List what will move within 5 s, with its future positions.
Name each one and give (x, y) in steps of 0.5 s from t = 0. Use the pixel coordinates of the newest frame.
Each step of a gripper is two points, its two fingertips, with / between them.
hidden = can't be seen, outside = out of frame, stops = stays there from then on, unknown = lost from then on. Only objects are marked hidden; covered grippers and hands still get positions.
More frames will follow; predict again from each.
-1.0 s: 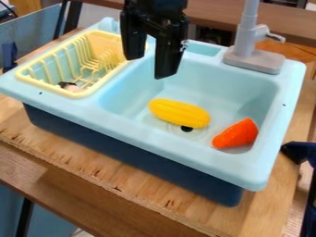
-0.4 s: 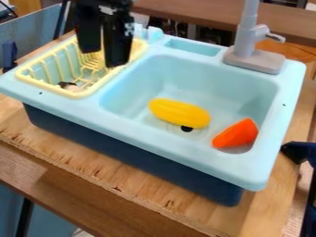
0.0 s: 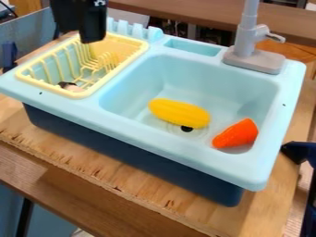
white and black toy sushi: (72, 91) (72, 91) (72, 91) (72, 91) (72, 91) (72, 91) (73, 91) (73, 92) (99, 89) (131, 85) (163, 81)
black robot gripper: (69, 31)/(92, 41) (61, 37)/(85, 44) (52, 42)/(78, 48) (46, 50)/(72, 54) (47, 63)/(74, 69) (50, 75)/(76, 82) (59, 81)/(76, 86) (67, 87)/(76, 89) (95, 84)/(102, 85) (129, 79)/(135, 80) (162, 73)/(168, 75)

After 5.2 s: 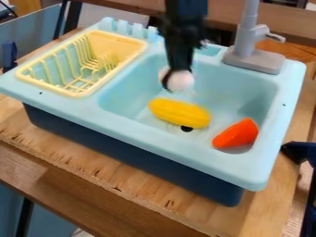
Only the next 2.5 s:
white and black toy sushi: (176, 79) (182, 79) (187, 78) (174, 92) (172, 94) (172, 94)
black robot gripper: (175, 71)/(182, 73) (181, 71)/(187, 72) (187, 70)/(193, 72) (175, 85)/(181, 87) (166, 61)/(185, 68) (141, 28)/(171, 41)

